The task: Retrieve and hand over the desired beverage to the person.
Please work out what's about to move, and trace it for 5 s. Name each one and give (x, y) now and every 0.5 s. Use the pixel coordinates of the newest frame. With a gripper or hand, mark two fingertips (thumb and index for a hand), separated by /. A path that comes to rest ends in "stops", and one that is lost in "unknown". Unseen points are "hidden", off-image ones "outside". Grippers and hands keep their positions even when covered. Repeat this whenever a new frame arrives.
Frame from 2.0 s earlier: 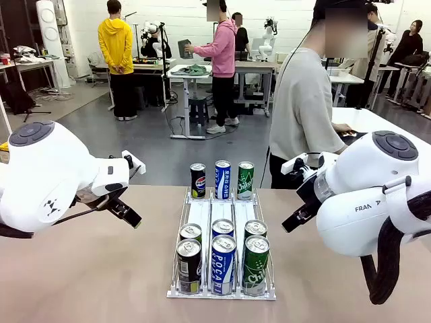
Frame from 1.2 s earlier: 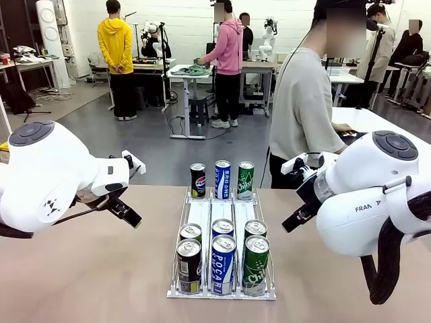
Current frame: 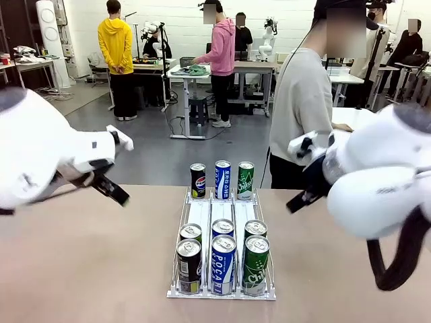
black tray with handles: hidden (370, 147) (370, 147) (370, 147) (356, 139) (347, 138) (339, 138) (319, 135) (279, 127) (245, 122) (233, 127)
hand on the left: outside (393, 157)/(397, 163) (393, 157)/(397, 163) (388, 154)/(391, 160) (367, 144)/(369, 151) (345, 140)/(346, 147) (322, 137)/(322, 145) (289, 131)/(288, 140) (242, 118)/(239, 129) (202, 107)/(198, 121) (192, 107)/(188, 120)
hand on the right: (346, 130)/(353, 131) (346, 131)/(354, 132) (347, 131)/(354, 131) (340, 128)/(348, 129) (334, 121)/(341, 123) (338, 121)/(345, 123) (345, 122)/(352, 125) (337, 121)/(344, 126) (309, 115)/(314, 125) (286, 111)/(288, 126) (288, 116)/(284, 135)
robot's left gripper: (127, 205)/(105, 190) (97, 149)/(73, 130) (95, 141)/(70, 122) (87, 134)/(73, 123) outside outside outside stops
robot's right gripper: (314, 197)/(290, 211) (347, 134)/(315, 148) (348, 126)/(315, 140) (363, 126)/(339, 136) outside outside stops

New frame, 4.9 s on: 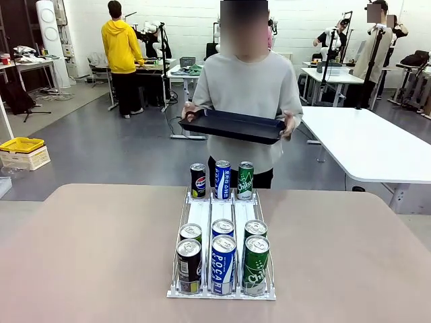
black tray with handles: (233, 127) (231, 129) (222, 130) (219, 132) (220, 130) (222, 127) (225, 128) (226, 130) (227, 131) (227, 133) (228, 135)
blue Pocari Sweat can: (222, 180) (222, 180) (222, 180) (222, 180) (222, 180) (222, 180) (222, 180) (222, 180) (222, 180) (222, 178) (224, 160)
hand on the left: (194, 107)/(189, 119) (187, 106)/(184, 121) (172, 111)/(171, 126) (164, 113)/(166, 129) (166, 112)/(168, 127) (171, 111)/(171, 126) (179, 114)/(175, 126) (192, 117)/(185, 122) (218, 149)/(209, 147) (233, 165)/(223, 160) (235, 147)/(223, 141)
hand on the right: (288, 116)/(284, 135) (291, 115)/(286, 137) (280, 114)/(276, 134) (277, 113)/(272, 133) (277, 113)/(273, 132) (276, 115)/(274, 130) (271, 120)/(275, 131) (270, 121)/(274, 132) (270, 122)/(274, 133) stops

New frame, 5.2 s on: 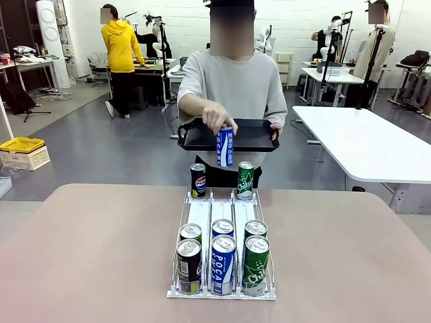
blue Pocari Sweat can: (225, 146) (226, 106) (225, 94) (224, 102) (224, 144) (223, 173) (221, 180) stops
hand on the left: (236, 133)/(223, 127) (236, 90)/(222, 84) (236, 78)/(220, 75) (234, 85)/(218, 81) (234, 130)/(220, 127) (233, 160)/(221, 157) (225, 160)/(213, 159) (190, 127)/(179, 136) (177, 121)/(171, 133) (172, 121)/(168, 133) (169, 123)/(167, 134)
robot's left gripper: outside outside outside outside outside outside outside outside (18, 87)/(12, 87) (155, 159)/(125, 148) (214, 198)/(175, 190)

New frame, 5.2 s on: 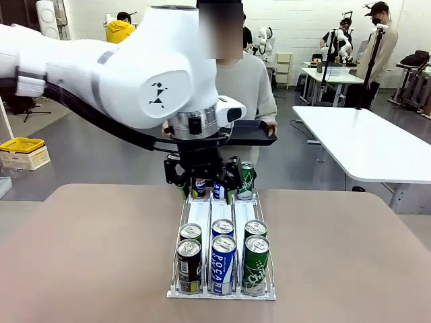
robot's left gripper: (227, 201)/(188, 196) (234, 201)/(195, 197) (233, 201)/(195, 197) (241, 210)/(200, 209) (244, 226)/(204, 229) (248, 247)/(207, 246) (244, 249)/(203, 243) (242, 250)/(201, 245) stops

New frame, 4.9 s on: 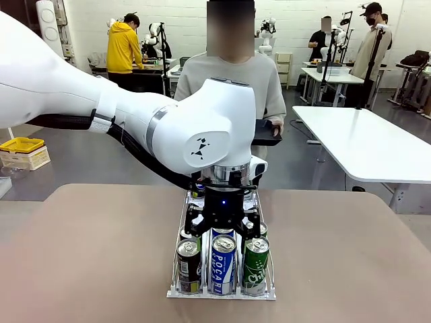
black tray with handles: (228, 133) (228, 133) (228, 133) (229, 133) (229, 133) (228, 132) (227, 131) (227, 135) (226, 149) (225, 167) (224, 169)
blue Pocari Sweat can: (223, 265) (222, 265) (221, 264) (222, 264) (222, 257) (224, 211) (225, 168) (227, 155) (228, 150) stops
blue Pocari Sweat can: (222, 247) (222, 247) (222, 247) (222, 247) hidden (222, 265) stops
hand on the left: outside outside outside outside outside (181, 117)/(176, 131) (181, 116)/(176, 130) (175, 118)/(170, 133) (168, 129)/(163, 147) (164, 146)/(157, 165) (161, 149)/(154, 169)
hand on the right: (273, 123)/(276, 135) (272, 123)/(276, 135) (272, 122)/(275, 135) (273, 123)/(276, 135) (273, 123)/(277, 135) (273, 122)/(277, 134) (272, 121)/(277, 133) (278, 125)/(283, 138) (287, 136)/(290, 152) (293, 148)/(293, 168) (293, 148)/(293, 169)
robot's left gripper: (242, 251)/(202, 248) (230, 254)/(213, 253) (224, 255)/(221, 255) (229, 255)/(217, 254) (236, 255)/(211, 252) (238, 199)/(211, 197) (239, 146)/(211, 146) (241, 127)/(213, 128) stops

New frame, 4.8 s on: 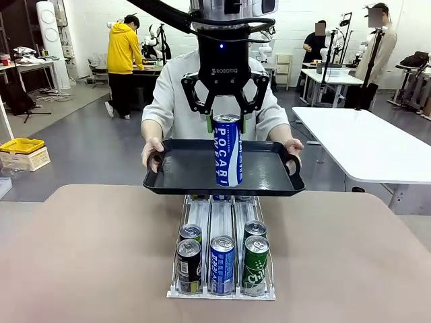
black tray with handles: (224, 168) (223, 169) (224, 169) (224, 171) (224, 171) (225, 171) (226, 172) (226, 172) (225, 169) (224, 160) (223, 144)
blue Pocari Sweat can: (228, 151) (228, 151) (228, 153) (227, 150) (226, 147) (225, 150) (224, 153) (225, 155) (225, 152) (224, 144) (222, 128)
hand on the left: (161, 149)/(154, 168) (160, 150)/(153, 170) (161, 149)/(154, 168) (161, 150)/(154, 169) (161, 151)/(155, 170) (160, 151)/(156, 171) (162, 153)/(156, 171) (162, 153)/(157, 171) (163, 151)/(157, 169) (163, 143)/(158, 160) (165, 128)/(160, 144)
hand on the right: (293, 147)/(293, 169) (293, 148)/(292, 170) (296, 148)/(293, 170) (297, 148)/(294, 172) (297, 149)/(294, 174) (298, 149)/(295, 174) (298, 149)/(296, 174) (296, 149)/(294, 174) (296, 147)/(294, 171) (293, 140)/(292, 162) (289, 130)/(287, 146)
robot's left gripper: (242, 130)/(213, 130) (242, 130)/(213, 130) (241, 134)/(214, 134) (236, 121)/(211, 120) (232, 122)/(210, 121) (237, 135)/(215, 134) (236, 141)/(215, 139) (240, 141)/(213, 139) (244, 139)/(209, 137) (245, 133)/(208, 130) (213, 128)/(166, 123)

